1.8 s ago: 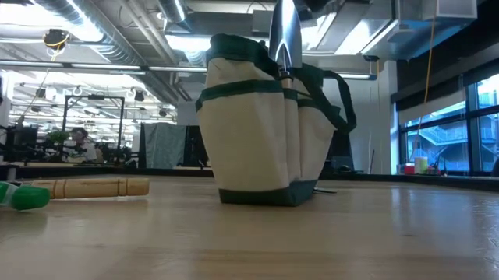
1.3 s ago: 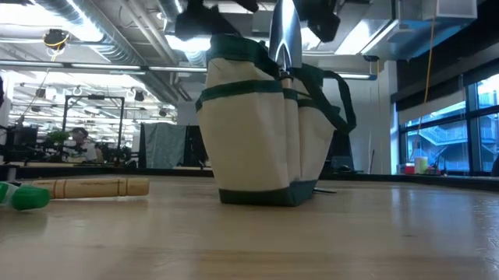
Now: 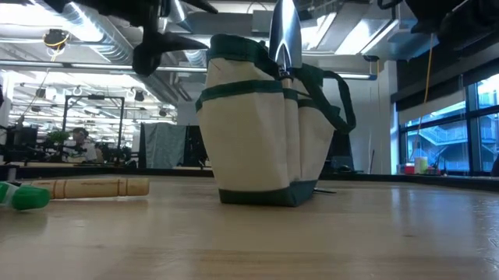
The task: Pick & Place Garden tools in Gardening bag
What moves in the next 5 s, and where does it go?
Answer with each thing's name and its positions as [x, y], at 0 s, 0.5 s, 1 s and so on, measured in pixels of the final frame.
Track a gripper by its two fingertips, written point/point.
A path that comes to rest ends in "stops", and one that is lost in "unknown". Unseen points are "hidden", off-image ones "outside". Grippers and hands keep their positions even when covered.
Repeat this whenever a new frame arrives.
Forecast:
robot's left gripper: [209, 45]/[216, 13] [205, 53]/[215, 24] [203, 54]/[214, 26] [202, 59]/[213, 29] [199, 64]/[211, 36] [198, 72]/[211, 45] [194, 66]/[205, 32] [177, 61]/[180, 35] [210, 57]/[213, 33] [218, 84]/[224, 64] [210, 97]/[215, 86]
robot's right gripper: outside outside outside outside outside [392, 15]/[373, 56] [359, 53]/[352, 88] [329, 79]/[336, 108] [325, 86]/[334, 112] stops

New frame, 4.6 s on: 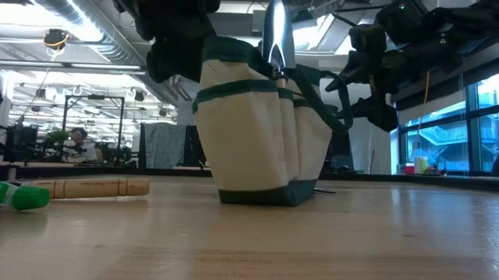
cream and green canvas gardening bag: [263, 122] [257, 123] [248, 123] [231, 121] [221, 122] stops
robot's left gripper: [218, 85]/[224, 66] [210, 96]/[215, 87] [208, 88]/[208, 87] [192, 80]/[192, 80] [198, 78]/[200, 70] [193, 51]/[199, 34] [138, 75]/[142, 65] [32, 114]/[36, 102] outside outside outside
robot's right gripper: [325, 86]/[334, 112] [325, 86]/[334, 112] [325, 86]/[334, 112] [325, 87]/[333, 112] [326, 87]/[334, 112] [340, 110]/[350, 132] [337, 127]/[346, 152] [333, 122]/[342, 148] [327, 113]/[335, 141] stops

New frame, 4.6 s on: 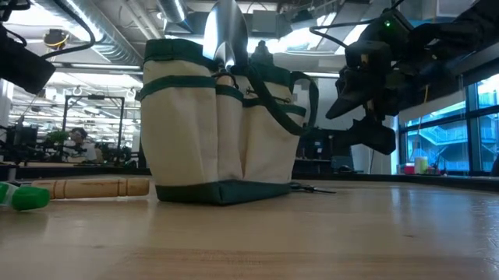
robot's left gripper: outside outside outside outside outside outside [121, 28]/[121, 24] outside outside outside outside
robot's right gripper: [326, 113]/[334, 140] [326, 113]/[334, 140] [326, 113]/[334, 140] [327, 112]/[335, 140] [328, 110]/[336, 140] [327, 104]/[334, 135] [315, 27]/[310, 67] outside outside outside outside

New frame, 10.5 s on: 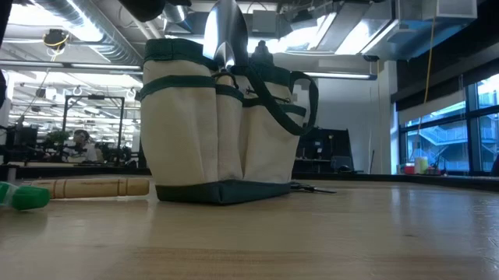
robot's left gripper: outside outside outside outside outside [101, 48]/[97, 46] [113, 94]/[113, 94] [157, 95]/[157, 95] [170, 71]/[169, 71] [174, 19]/[173, 19] [154, 17]/[132, 0]

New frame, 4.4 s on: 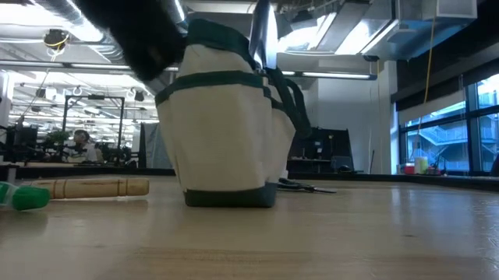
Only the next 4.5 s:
cream and green canvas gardening bag: [228, 117] [227, 117] [227, 117] [228, 117] [236, 117] [244, 117] [251, 117] [258, 116] [266, 115] [271, 114]
robot's left gripper: [179, 45]/[179, 45] outside [201, 7]/outside [197, 44]/[163, 20] [199, 60]/[190, 51] [196, 61]/[196, 60] [200, 61]/[200, 60] [199, 56]/[199, 55] [215, 51]/[215, 51] [221, 56]/[221, 56]
robot's right gripper: outside outside outside outside outside outside outside outside outside outside/[221, 1]

